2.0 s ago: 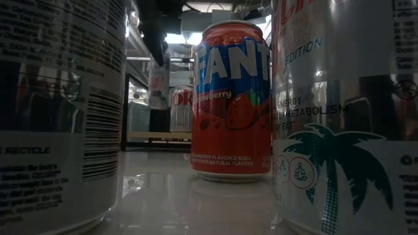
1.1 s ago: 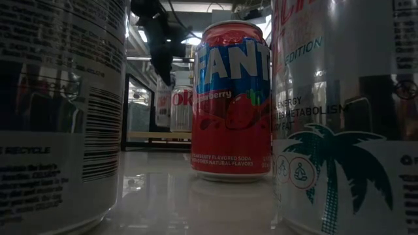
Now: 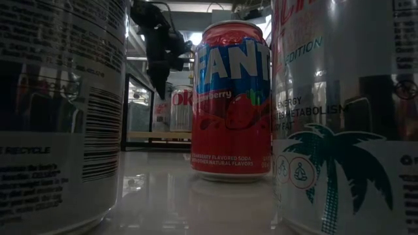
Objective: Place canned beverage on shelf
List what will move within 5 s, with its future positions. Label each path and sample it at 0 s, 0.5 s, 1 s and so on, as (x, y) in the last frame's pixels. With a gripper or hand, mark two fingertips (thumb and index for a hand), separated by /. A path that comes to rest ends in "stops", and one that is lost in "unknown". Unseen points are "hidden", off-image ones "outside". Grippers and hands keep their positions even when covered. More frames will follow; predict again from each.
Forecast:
left gripper: (163, 100)/(161, 99) (162, 101)/(161, 99) (161, 92)/(161, 92) (161, 84)/(160, 86) (160, 63)/(161, 62) (163, 43)/(163, 40) (167, 24)/(164, 24) (168, 14)/(165, 16) outside outside outside

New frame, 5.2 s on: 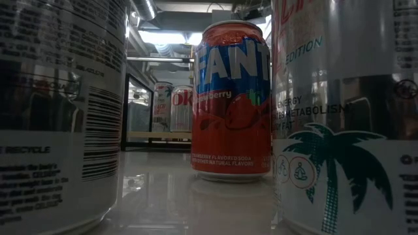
white Celsius Peach Vibe can: (347, 111) (347, 111) (346, 111) (344, 111) (342, 111) (344, 107) hidden hidden hidden (167, 27) (151, 55)
person's hand: outside outside outside outside outside outside (315, 146)/(317, 149) (323, 144)/(324, 148) (334, 143)/(335, 147) (339, 142)/(340, 147) (331, 145)/(333, 148)

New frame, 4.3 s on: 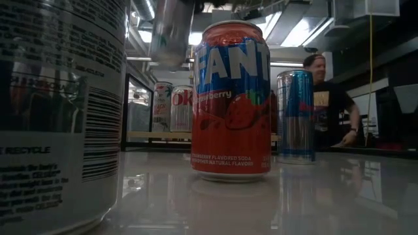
white Celsius Peach Vibe can: (174, 16) (157, 44) (141, 71) (135, 91) (135, 104) (137, 108) stops
right gripper: outside outside (137, 64)/(140, 70) (132, 80)/(136, 84) (129, 94)/(134, 97) (131, 99)/(136, 101) (132, 100)/(137, 102) (138, 103)/(140, 104) (147, 106)/(145, 105) (153, 103)/(151, 103) (159, 100)/(157, 101)
person's hand: (342, 142)/(342, 146) (334, 144)/(336, 147) (326, 146)/(329, 149) (323, 146)/(326, 149) (322, 146)/(326, 149) (323, 146)/(326, 149) (323, 146)/(326, 149) (323, 146)/(326, 149) (323, 146)/(327, 149) (326, 146)/(330, 149) (328, 146)/(333, 148)

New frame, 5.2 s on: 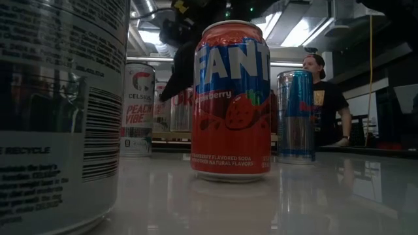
white Celsius Peach Vibe can: (137, 110) (137, 110) (137, 110) (137, 110) (137, 110) (137, 110) (137, 110) (138, 110) (138, 110) (140, 110) (150, 94)
left gripper: outside outside outside outside (123, 38)/(147, 54) (131, 54)/(145, 65) (143, 73)/(142, 78) (146, 82)/(140, 85) (147, 82)/(140, 85) (150, 82)/(143, 85) (155, 67)/(148, 71)
right gripper: (161, 99)/(159, 101) (181, 55)/(188, 61) (200, 11)/(218, 21) (203, 2)/(222, 13) stops
person's hand: (329, 146)/(334, 148) (329, 146)/(333, 148) (328, 146)/(332, 149) (330, 146)/(333, 149) (332, 146)/(336, 149) (351, 125)/(358, 128) (364, 109)/(372, 112) (336, 145)/(339, 148) (338, 144)/(342, 148) (328, 144)/(332, 147) (326, 146)/(330, 149)

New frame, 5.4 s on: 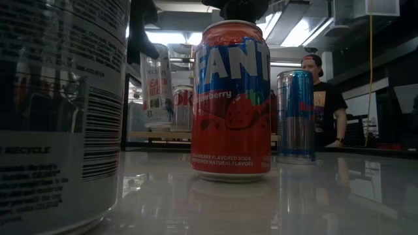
white Celsius Peach Vibe can: (157, 86) (157, 87) (153, 92) (154, 96) (158, 90) (159, 79) (160, 94) (158, 101) stops
left gripper: (157, 58)/(151, 63) (157, 65)/(150, 69) (154, 72)/(149, 76) (155, 76)/(150, 80) (156, 70)/(151, 75) (158, 61)/(153, 65) (160, 77)/(155, 80) (160, 85)/(155, 86) (160, 84)/(155, 86) (159, 85)/(155, 87) (158, 77)/(153, 79)

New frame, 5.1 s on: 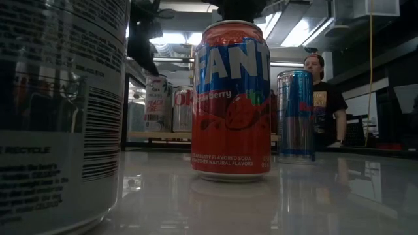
left gripper: (157, 76)/(153, 78) (155, 55)/(156, 52) (150, 35)/(148, 34) (131, 22)/(129, 24) (137, 19)/(134, 20) (144, 16)/(139, 16) (148, 14)/(142, 13) stops
right gripper: (202, 1)/(218, 11) (202, 1)/(218, 11) (203, 1)/(219, 11) (204, 1)/(221, 12) outside outside outside (224, 20)/(230, 27) (223, 18)/(232, 36) (217, 64)/(223, 70) (217, 66)/(223, 72)

